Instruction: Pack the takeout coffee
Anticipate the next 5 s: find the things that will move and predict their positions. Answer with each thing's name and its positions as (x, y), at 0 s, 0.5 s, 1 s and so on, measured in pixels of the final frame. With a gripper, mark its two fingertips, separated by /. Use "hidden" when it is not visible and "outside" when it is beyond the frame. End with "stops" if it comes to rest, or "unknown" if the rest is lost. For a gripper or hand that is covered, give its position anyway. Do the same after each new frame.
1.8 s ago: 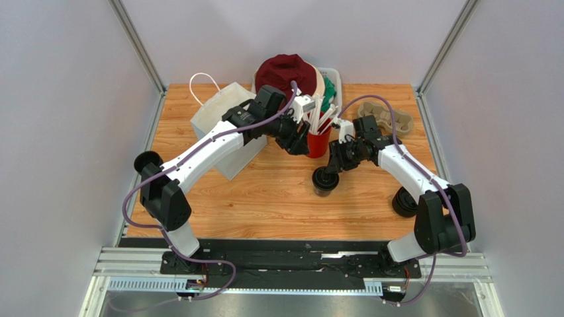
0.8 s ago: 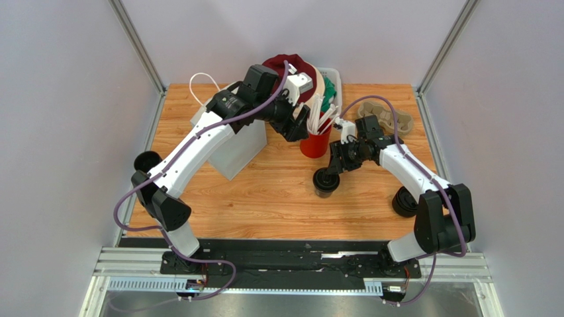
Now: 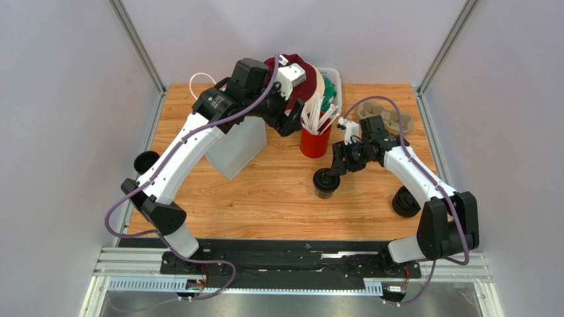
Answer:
white paper bag: (229, 132) (229, 132) (229, 132) (229, 132) (229, 132) (229, 132) (229, 132) (229, 132) (229, 132) (232, 136) (238, 145)
coffee cup with black lid: (326, 183) (326, 184) (326, 186) (327, 191) (327, 191) (327, 191) (329, 191) (329, 181) (326, 138) (325, 102) (320, 78)
robot's left gripper: (287, 111)/(303, 128) (282, 107)/(300, 126) (242, 88)/(265, 109) (230, 89)/(253, 109) (231, 91)/(254, 110) (230, 91)/(253, 110) (230, 91)/(253, 110) (227, 89)/(251, 108) (228, 93)/(248, 112) (244, 113)/(244, 113) (259, 123)/(259, 123)
robot's right gripper: (330, 174)/(341, 170) (334, 170)/(340, 167) (332, 158)/(337, 154) (325, 171)/(328, 166) (332, 172)/(336, 166) (333, 181)/(336, 175) (334, 181)/(334, 180) (334, 175)/(334, 175) (335, 133)/(335, 133) (344, 89)/(344, 89) (338, 72)/(338, 72)

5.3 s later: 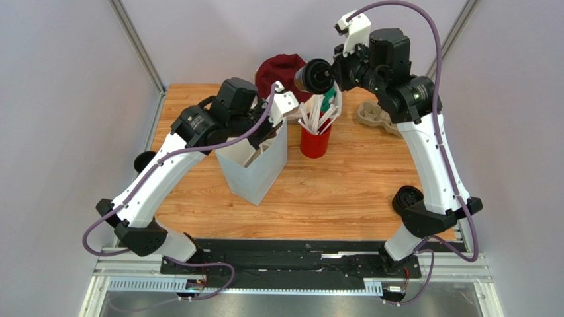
white paper bag: (251, 158) (275, 171) stops
coffee cup with black lid: (315, 76) (300, 90) (293, 121) (278, 139) (273, 154) (271, 166) (270, 174) (270, 180) stops
brown cardboard cup carrier: (254, 161) (276, 175) (276, 174) (276, 174) (276, 174) (276, 174) hidden hidden hidden hidden hidden
robot's left gripper: (275, 134)/(275, 134) (289, 138)/(294, 150) (281, 117)/(294, 145) (240, 105)/(259, 129) (227, 105)/(248, 122) (235, 111)/(246, 119) (234, 113)/(242, 118) (236, 117)/(238, 118) stops
robot's right gripper: (332, 70)/(332, 70) (315, 83)/(315, 83) (306, 109)/(306, 109) (288, 125)/(288, 125) (282, 139)/(282, 139) (276, 150)/(276, 150) (274, 167)/(274, 167) (275, 172)/(275, 172) (275, 176)/(275, 176) stops

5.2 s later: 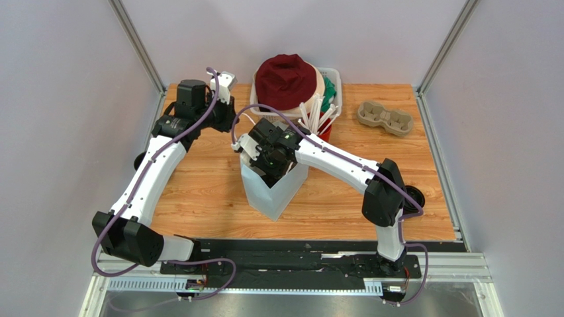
robot's left gripper: (236, 118)/(238, 119) (236, 119)/(238, 120) (237, 119)/(239, 120) (238, 120)/(241, 121) (238, 120)/(242, 122) (238, 120)/(243, 123) (237, 120)/(247, 124) (235, 114)/(250, 123) (234, 113)/(253, 124) stops
robot's right gripper: (272, 176)/(272, 176) (271, 176)/(271, 176) (271, 176)/(271, 176) (271, 178)/(271, 178) (272, 187)/(276, 178) (271, 186)/(278, 168) (269, 171)/(280, 148) (285, 128)/(304, 109) (325, 105)/(344, 97) (335, 112)/(348, 110) (331, 119)/(338, 118)

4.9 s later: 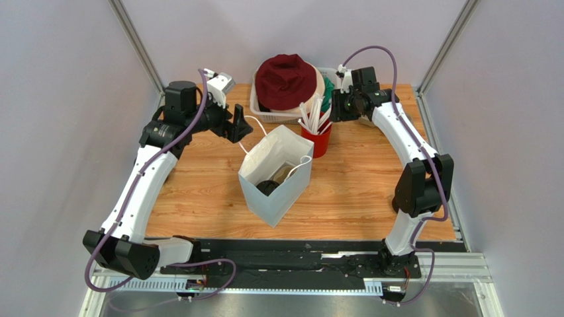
white wrapped straw: (326, 119) (326, 119) (329, 112) (337, 100) (326, 103) (298, 138) (292, 156) (289, 170) (288, 174) (289, 173) (294, 170)
robot's left gripper: (232, 116)/(252, 128) (233, 116)/(253, 129) (235, 117)/(253, 129) (235, 117)/(254, 130) (235, 117)/(254, 129) (235, 119)/(253, 131) (235, 119)/(253, 131) (235, 119)/(253, 132) (235, 119)/(253, 132) (236, 120)/(253, 132) (254, 109)/(266, 120)
robot's right gripper: (331, 119)/(338, 118) (333, 119)/(334, 119) (338, 111)/(339, 111) (358, 86)/(358, 86) (354, 89)/(354, 89) (315, 121)/(316, 121) (304, 138)/(304, 138) (300, 144)/(308, 135) (297, 137)/(304, 129) (300, 135)/(300, 135) (312, 139)/(312, 139)

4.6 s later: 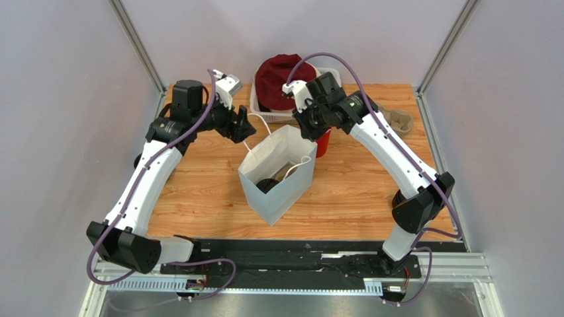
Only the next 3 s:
white paper bag: (278, 174) (285, 171) (293, 165) (295, 163) stops
coffee cup with black lid: (269, 190) (273, 184) (277, 175) (280, 170) stops
robot's left gripper: (240, 118)/(256, 130) (263, 107)/(271, 115) (285, 101)/(286, 102) (296, 98)/(300, 103) (285, 95)/(300, 114) (223, 74)/(249, 91) (148, 74)/(181, 81)
robot's right gripper: (304, 136)/(304, 136) (317, 141)/(317, 141) (325, 146)/(325, 146) (329, 149)/(329, 148) (333, 136)/(359, 122) (366, 98)/(398, 88) (394, 73)/(432, 68)

